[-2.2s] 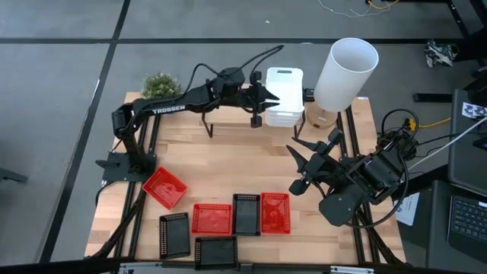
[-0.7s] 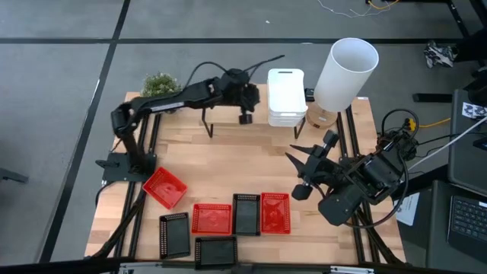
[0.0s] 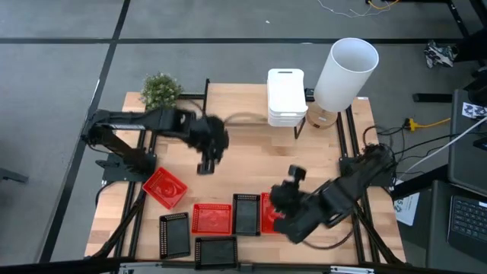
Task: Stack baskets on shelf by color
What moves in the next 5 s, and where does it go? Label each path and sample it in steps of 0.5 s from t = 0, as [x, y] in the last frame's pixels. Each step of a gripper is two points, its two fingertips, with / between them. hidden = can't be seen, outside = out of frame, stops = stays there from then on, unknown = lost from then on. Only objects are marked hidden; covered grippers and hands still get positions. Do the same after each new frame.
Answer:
red plastic basket: [275, 213] [275, 213] [275, 213] [275, 213] [276, 210] [278, 199] [273, 171] [252, 122] [245, 102] stops
robot's left gripper: [223, 155]/[223, 158] [202, 192]/[202, 195] [191, 194]/[191, 197] [188, 191]/[188, 195] [188, 187]/[188, 190] [196, 165]/[196, 169] [205, 170]/[205, 173] [204, 175]/[203, 178] stops
robot's right gripper: [271, 197]/[273, 190] [278, 235]/[277, 228] [278, 245]/[277, 238] [274, 243]/[274, 237] [277, 231]/[277, 225] [280, 219]/[280, 219] [267, 201]/[267, 201] [249, 146]/[249, 146] [237, 107]/[237, 107] [247, 114]/[247, 114] [248, 118]/[248, 117]

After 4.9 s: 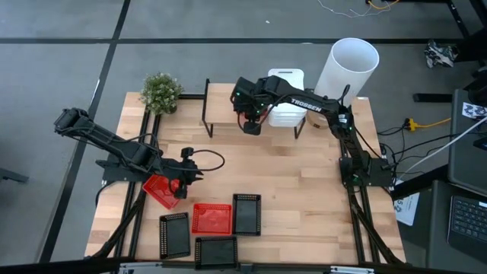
red plastic basket: [164, 187] [164, 187] [164, 187] [164, 187] [164, 187] [166, 187] [166, 189] [215, 176] [222, 172] stops
black plastic basket: [174, 235] [174, 235] [174, 235] [174, 235] [174, 235] [174, 235] [174, 235] [174, 235] [174, 234] [178, 219] [191, 185]
robot's left gripper: [204, 175]/[203, 178] [204, 175]/[203, 178] [204, 175]/[203, 179] [202, 180]/[202, 183] [191, 208]/[189, 211] [171, 221]/[170, 223] [174, 190]/[174, 192] [218, 180]/[218, 182] [179, 225]/[178, 227] [193, 203]/[193, 206] [191, 196]/[190, 199]
robot's right gripper: [248, 118]/[248, 118] [247, 120]/[248, 115] [236, 147]/[237, 141] [243, 208]/[242, 202] [252, 234]/[253, 227] [251, 240]/[253, 233] [249, 240]/[251, 233] [247, 238]/[249, 231] [250, 238]/[251, 231] [250, 238]/[252, 231] [229, 248]/[230, 241]

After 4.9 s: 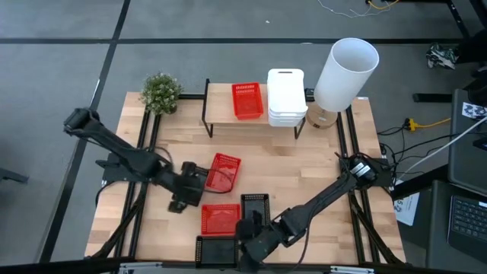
red plastic basket: [223, 173] [223, 173] [223, 165] [224, 153] stops
red plastic basket: [221, 219] [221, 219] [221, 205] [223, 184] stops
black plastic basket: [255, 215] [255, 215] [257, 214] [259, 213] [259, 212] [259, 212] [261, 212] [266, 213] [252, 186] [223, 139] [213, 111]
black plastic basket: [217, 252] [217, 252] [218, 237] [218, 214] stops
robot's left gripper: [197, 193]/[196, 195] [183, 195]/[182, 198] [183, 195]/[183, 197] [183, 195]/[182, 197] [183, 195]/[182, 197] [183, 195]/[182, 197] [181, 201]/[180, 204] [195, 204]/[194, 206] [195, 191]/[194, 191] [190, 187]/[190, 187] [191, 186]/[191, 186]
robot's right gripper: [234, 246]/[235, 239] [227, 256]/[227, 251] [228, 227]/[230, 222] [225, 197]/[227, 192] [254, 222]/[255, 216] [259, 236]/[260, 227] [265, 235]/[266, 224] [268, 234]/[268, 233] [253, 214]/[253, 214] [222, 159]/[222, 159] [219, 132]/[219, 132]

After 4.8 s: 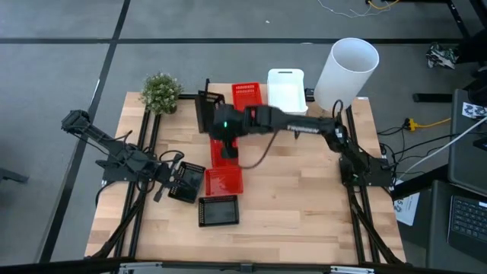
black plastic basket: [211, 113] [217, 109] [220, 104] [224, 97] [222, 99] stops
robot's left gripper: [190, 187]/[190, 187] [191, 186]/[191, 186] [191, 186]/[190, 187] [190, 186]/[190, 186] [191, 186]/[190, 187] [190, 187]/[190, 187] [180, 202]/[180, 202] [179, 203]/[177, 206] [181, 197]/[178, 202] [179, 196]/[176, 202] [181, 192]/[181, 194]
robot's right gripper: [215, 136]/[215, 136] [221, 131]/[221, 131] [222, 129]/[222, 129] [225, 116]/[225, 116] [221, 113]/[222, 109] [221, 140]/[222, 137] [244, 175]/[245, 171] [246, 186]/[246, 182] [248, 197]/[249, 192] [250, 202]/[251, 197] [260, 202]/[263, 197]

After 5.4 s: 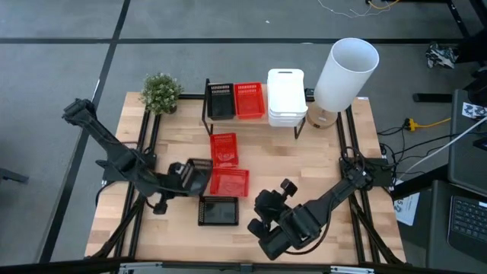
black plastic basket: [196, 177] [201, 132] [216, 97] [221, 94] [220, 96] stops
robot's left gripper: [188, 196]/[188, 196] [196, 154]/[196, 154] [219, 112]/[219, 112] [220, 112]/[220, 112] [218, 111]/[218, 113] [219, 115]/[219, 119] [215, 101]/[216, 105] [214, 107]/[215, 111] [201, 173]/[199, 177] [200, 198]/[197, 201] [204, 205]/[200, 207]
robot's right gripper: [258, 198]/[261, 194] [284, 201]/[286, 198] [290, 199]/[294, 196] [286, 211]/[289, 209] [285, 216]/[289, 213] [285, 216]/[288, 213] [286, 216]/[289, 214] stops

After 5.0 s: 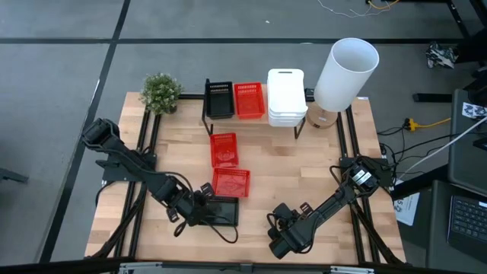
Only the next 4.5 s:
red plastic basket: [224, 150] [224, 150] [224, 150] [224, 147] [225, 139] stops
red plastic basket: [231, 183] [231, 183] [231, 183] [230, 179] [228, 169] stops
black plastic basket: [218, 211] [218, 211] [218, 211] [217, 213] [212, 213] [219, 120] [219, 96] stops
robot's left gripper: [204, 205]/[200, 207] [202, 206]/[199, 208] [203, 214]/[199, 215] [204, 221]/[201, 223] [196, 231]/[196, 231] [217, 113]/[217, 113] [227, 106]/[227, 106] [223, 110]/[223, 111] [221, 107]/[222, 111] [219, 104]/[220, 109]

